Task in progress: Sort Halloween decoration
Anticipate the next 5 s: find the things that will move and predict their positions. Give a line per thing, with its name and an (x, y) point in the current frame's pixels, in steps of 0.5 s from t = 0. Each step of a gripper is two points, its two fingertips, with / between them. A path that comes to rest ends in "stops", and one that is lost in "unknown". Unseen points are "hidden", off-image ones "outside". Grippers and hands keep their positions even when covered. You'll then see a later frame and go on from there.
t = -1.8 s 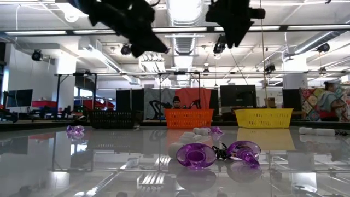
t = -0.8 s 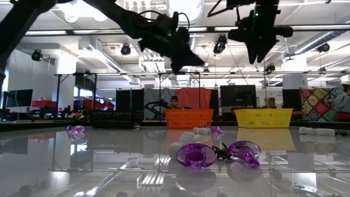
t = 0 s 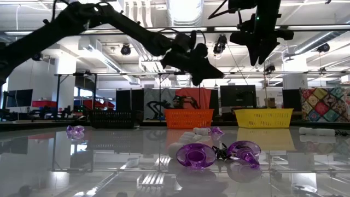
robot's left gripper: (223, 74)/(223, 74) (232, 72)/(232, 72) (235, 72)/(235, 72) (237, 73)/(237, 73) (246, 83)/(246, 83) (245, 87)/(245, 87) (244, 89)/(245, 86) (237, 73)/(237, 70) (202, 68)/(202, 66) (181, 41)/(180, 39) (162, 10)/(161, 8)
robot's right gripper: (254, 65)/(259, 64) (254, 65)/(260, 64) (254, 65)/(260, 64) (247, 60)/(253, 59) (247, 59)/(253, 59) (247, 60)/(253, 59) (247, 60)/(253, 59) (247, 61)/(252, 61) (255, 60)/(259, 61) (276, 70)/(281, 71) (288, 97)/(293, 99)

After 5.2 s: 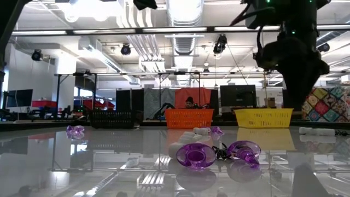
white plastic bone piece: (307, 131) (307, 131) (307, 131) (307, 130) (294, 123) (234, 92) (205, 90) (196, 101) hidden hidden hidden
robot's left gripper: (155, 7)/(154, 4) (152, 4)/(151, 1) (152, 5)/(151, 2) (153, 5)/(152, 2) (151, 6)/(149, 3) (145, 8)/(144, 4) (144, 13)/(143, 10) (143, 16)/(142, 13) (134, 32)/(134, 29) (94, 59)/(94, 56) (76, 86)/(77, 82)
robot's right gripper: (296, 104)/(300, 105) (299, 117)/(302, 118) (308, 133)/(311, 133) (315, 153)/(317, 152) (285, 127)/(285, 127) (224, 93)/(225, 93) (199, 91)/(199, 91) (190, 99)/(191, 99) (193, 99)/(196, 100) (198, 95)/(201, 96) (198, 75)/(201, 77)

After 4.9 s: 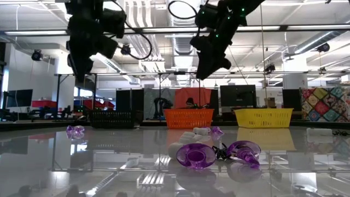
translucent purple ornament: (73, 130) (73, 130) (73, 130) (74, 130) (74, 129) (80, 122) (98, 98) (125, 67) (151, 37) (155, 32) (157, 31)
translucent purple ornament: (79, 130) (79, 130) (79, 130) (80, 130) (81, 130) (85, 130) (88, 130) stops
robot's left gripper: (79, 82)/(79, 78) (68, 100)/(68, 96) (68, 116)/(68, 114) (66, 130)/(65, 128) (69, 132)/(68, 131) (74, 128)/(74, 128) (99, 96)/(99, 96) (137, 60)/(137, 60) (150, 40)/(150, 40) (154, 36)/(154, 36) (157, 34)/(157, 34)
robot's right gripper: (198, 78)/(201, 79) (207, 73)/(210, 75) (211, 74)/(214, 76) (211, 74)/(214, 76) (213, 75)/(216, 77) (213, 75)/(216, 77) (214, 74)/(217, 77) (180, 37)/(181, 43) (163, 23)/(165, 30) (159, 25)/(161, 32) (158, 27)/(159, 34)

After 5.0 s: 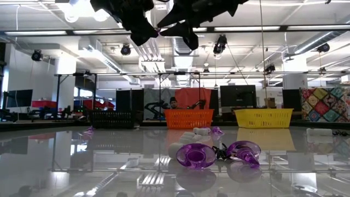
translucent purple ornament: (157, 31) (157, 31) (157, 31) (168, 40) (185, 56) (221, 78) (251, 93) (263, 99) (268, 102) hidden hidden
robot's left gripper: (156, 34)/(156, 34) (159, 32)/(159, 32) (158, 33)/(158, 33) (155, 35)/(155, 35) (150, 39)/(150, 39) (145, 46)/(145, 46) (133, 56)/(133, 56) (131, 57)/(131, 57) (126, 58)/(126, 58) (112, 61)/(112, 61) (105, 61)/(105, 61)
robot's right gripper: (158, 28)/(160, 34) (156, 27)/(157, 31) (157, 29)/(157, 30) (157, 29)/(157, 29) (174, 48)/(174, 48) (224, 79)/(224, 79) (253, 90)/(253, 90) (267, 100)/(267, 100) (266, 100)/(269, 99) (253, 95)/(257, 97) (269, 87)/(271, 89)

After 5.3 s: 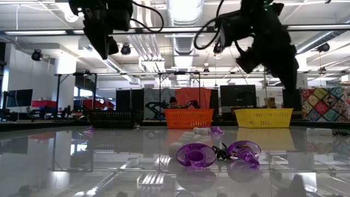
white plastic bone piece: hidden hidden hidden hidden hidden hidden (300, 100) (255, 95) (207, 91) (201, 90) (200, 89)
robot's left gripper: (104, 58)/(104, 58) (103, 58)/(103, 58) (102, 58)/(102, 58) (102, 58)/(102, 58) (102, 58)/(102, 58) (101, 58)/(101, 58) (96, 58)/(96, 58) (99, 58)/(99, 58) (101, 58)/(101, 58) (105, 57)/(105, 57) (104, 57)/(104, 57)
robot's right gripper: (294, 93)/(295, 94) (316, 108)/(318, 109) outside outside outside outside outside (236, 93)/(236, 93) (203, 88)/(203, 88) (200, 87)/(200, 87) (199, 86)/(200, 86)

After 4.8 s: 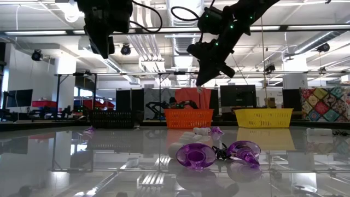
robot's left gripper: (105, 57)/(105, 57) (104, 57)/(104, 57) (112, 55)/(112, 51) (114, 41)/(112, 36) (61, 64)/(55, 58) outside outside outside outside outside outside
robot's right gripper: (198, 86)/(198, 86) (198, 85)/(200, 86) (209, 78)/(211, 79) (209, 71)/(212, 72) (221, 63)/(224, 65) (226, 53)/(230, 56) (224, 52)/(229, 55) (224, 51)/(229, 54) (226, 49)/(231, 52) stops

